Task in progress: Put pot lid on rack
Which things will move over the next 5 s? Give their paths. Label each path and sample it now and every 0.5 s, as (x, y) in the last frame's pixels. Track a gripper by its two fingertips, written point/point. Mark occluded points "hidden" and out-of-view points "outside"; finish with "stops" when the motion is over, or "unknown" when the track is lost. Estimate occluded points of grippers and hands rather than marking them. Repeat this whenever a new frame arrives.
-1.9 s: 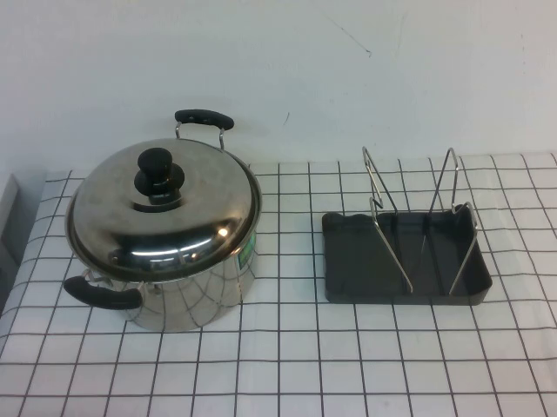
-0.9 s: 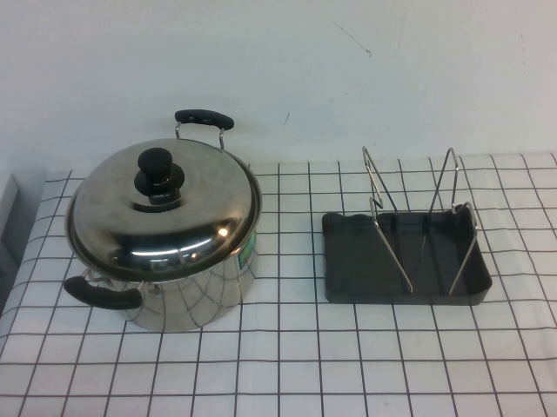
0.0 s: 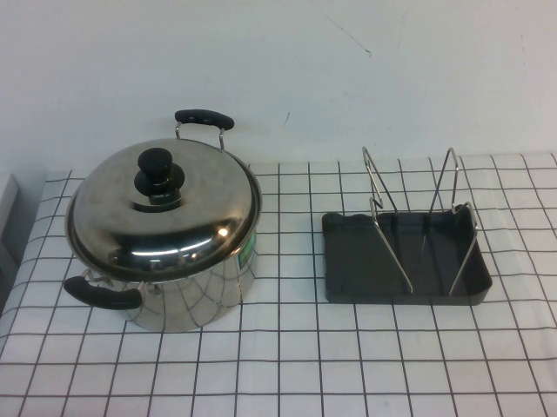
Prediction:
steel pot lid with black knob: (163, 205) (163, 205) (163, 205) (163, 205) (163, 205) (163, 205) (163, 205) (163, 205) (163, 205) (168, 195) (210, 148)
robot's left gripper: outside outside outside outside outside (46, 180)/(46, 180) (71, 162)/(120, 181) (92, 154)/(139, 171) (113, 157)/(155, 172) (134, 161)/(157, 172) (145, 58)/(169, 74)

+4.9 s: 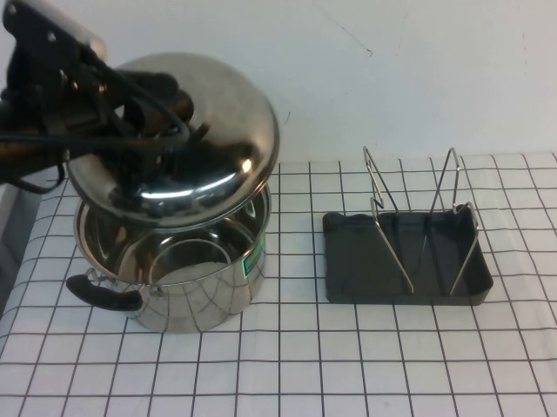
steel pot lid with black knob: (173, 140) (356, 181) (487, 220) (534, 242) (552, 243) (554, 246) (548, 221) (540, 175) (497, 132) (468, 133) (446, 146)
robot's left gripper: (125, 80)/(151, 96) (290, 65)/(306, 93) (448, 66)/(474, 109) (502, 97)/(531, 144) (494, 107)/(522, 153) (474, 58)/(539, 113) (371, 182)/(372, 184) (121, 371)/(121, 372) outside outside outside
robot's right gripper: outside outside outside outside outside outside outside outside (512, 84)/(513, 85) (436, 90)/(437, 91) (424, 115)/(425, 116)

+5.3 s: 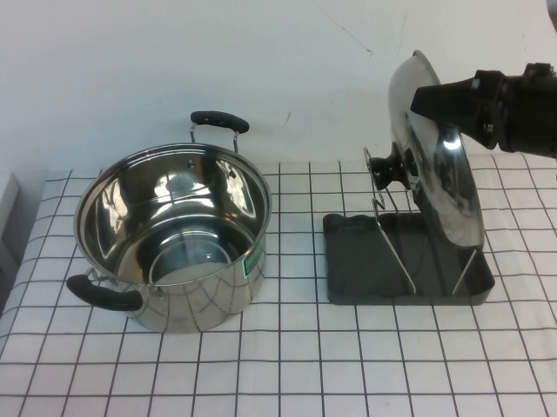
steel pot lid with black knob: (433, 153) (420, 167) (412, 178) (410, 187) (412, 190) (416, 190) (419, 192) stops
robot's right gripper: (427, 113)/(428, 114) (401, 133)/(402, 134) (406, 134)/(408, 135) (395, 129)/(415, 140) (390, 139)/(417, 150) (402, 156)/(430, 161) (410, 160)/(438, 165) (452, 158)/(476, 164) (544, 166)/(551, 170) outside outside

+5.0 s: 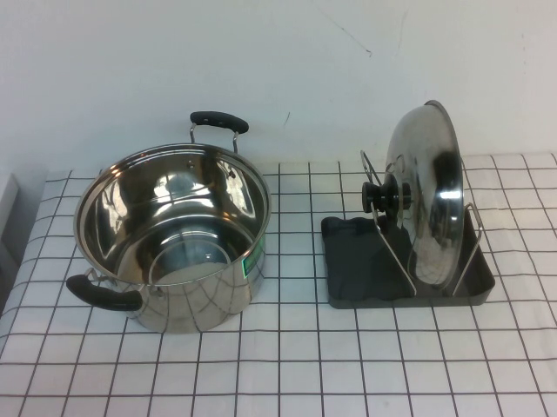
robot's left gripper: outside (97, 393)/(97, 393) (90, 378)/(91, 378) (92, 382)/(92, 382) (79, 374)/(80, 374) outside outside stops

